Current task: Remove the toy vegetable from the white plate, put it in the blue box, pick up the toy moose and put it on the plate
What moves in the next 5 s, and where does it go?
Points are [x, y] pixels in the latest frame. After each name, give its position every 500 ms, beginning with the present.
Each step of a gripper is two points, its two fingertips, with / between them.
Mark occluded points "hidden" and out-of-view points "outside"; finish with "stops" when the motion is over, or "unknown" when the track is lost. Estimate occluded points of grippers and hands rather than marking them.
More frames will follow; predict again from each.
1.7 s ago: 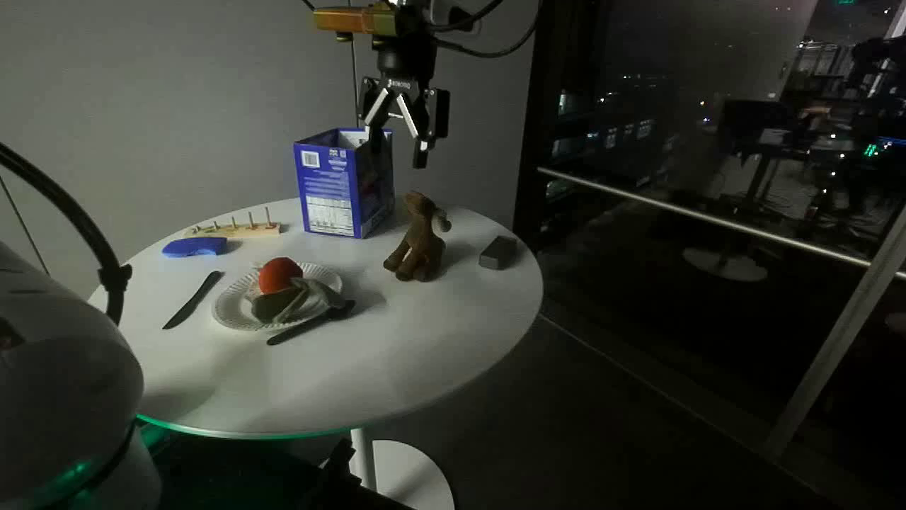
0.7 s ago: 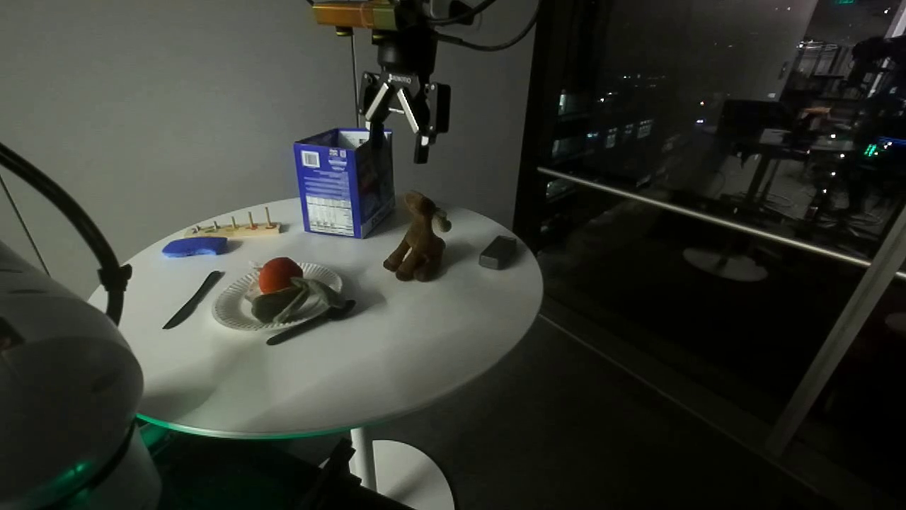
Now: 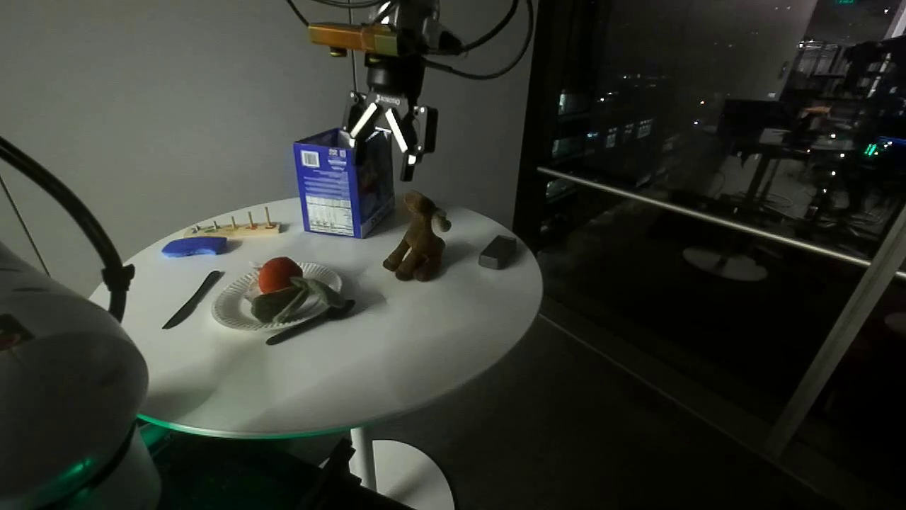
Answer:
orange plush vegetable with green leaves: [290, 289] [290, 289] [290, 289] [290, 289] [290, 289] [290, 290] [290, 293] [285, 297] [292, 281] [307, 231] [318, 177]
gripper: [407, 182]/[362, 169] [352, 200]/[299, 189] [334, 221]/[282, 211] [311, 256]/[261, 244] [313, 264]/[264, 257] [321, 277]/[273, 269] [314, 287]/[266, 278] [297, 289]/[270, 284] [298, 275]/[289, 273] [308, 213]/[299, 213] [307, 144]/[299, 145]

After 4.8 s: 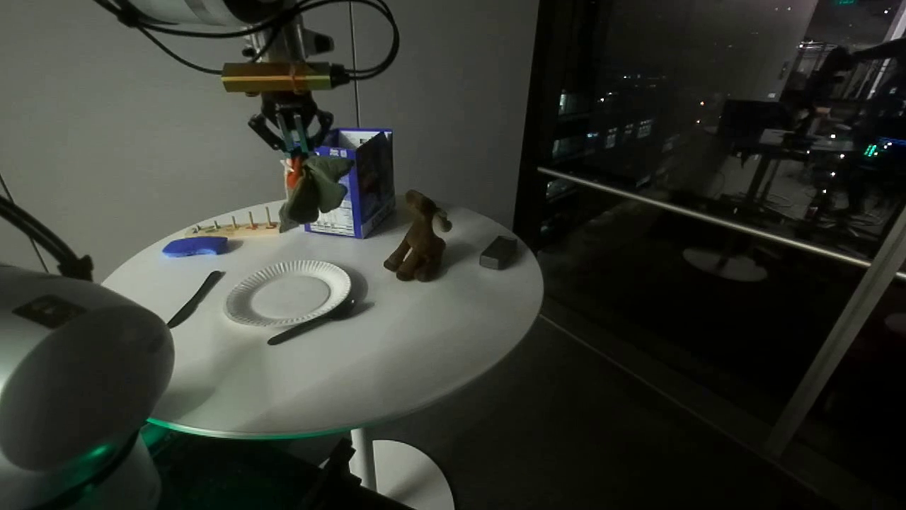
orange plush vegetable with green leaves: [311, 188] [329, 161] [346, 134] [361, 117] [367, 142] [367, 151] stops
gripper: [309, 170]/[301, 171] [305, 106]/[298, 108] [343, 70]/[338, 74] [350, 107]/[345, 110] [362, 105]/[344, 114] [376, 93]/[354, 104] [402, 88]/[365, 104] [402, 121]/[353, 127] [397, 136]/[347, 140] [398, 155]/[351, 159] [410, 184]/[369, 187]

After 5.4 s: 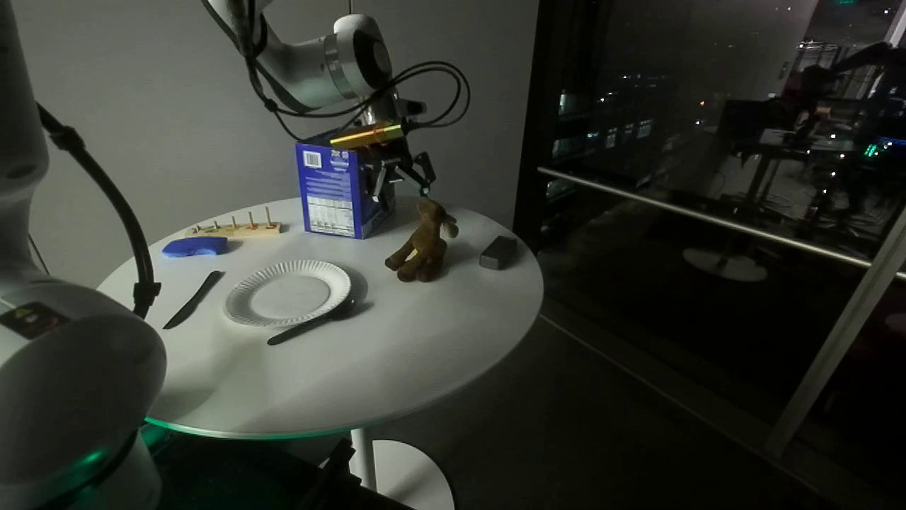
brown toy moose: [423, 245] [427, 246] [429, 249] [428, 248] [429, 246] [430, 246] [414, 239] [390, 229] [366, 218] [318, 238] [304, 256]
gripper: [425, 206]/[388, 213] [437, 209]/[406, 223] [436, 213]/[410, 232] [438, 213]/[414, 235] [449, 209]/[421, 232] [455, 218]/[437, 231] [450, 212]/[443, 216] [434, 180]/[427, 185] [393, 180]/[386, 185] [352, 197]/[343, 202] [339, 214]/[331, 219]

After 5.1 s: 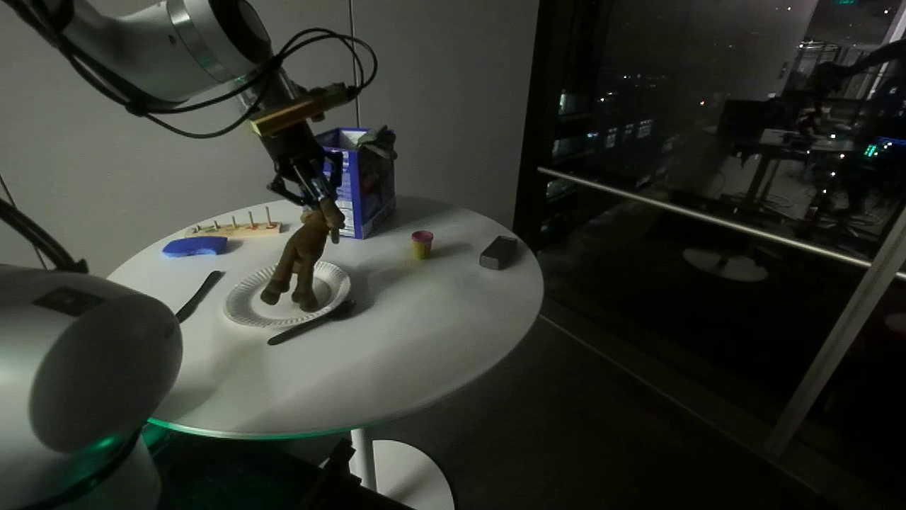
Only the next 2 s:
gripper: [338, 215]/[330, 220] [329, 217]/[313, 225] [328, 208]/[282, 220] [302, 192]/[245, 197] [268, 176]/[207, 171]

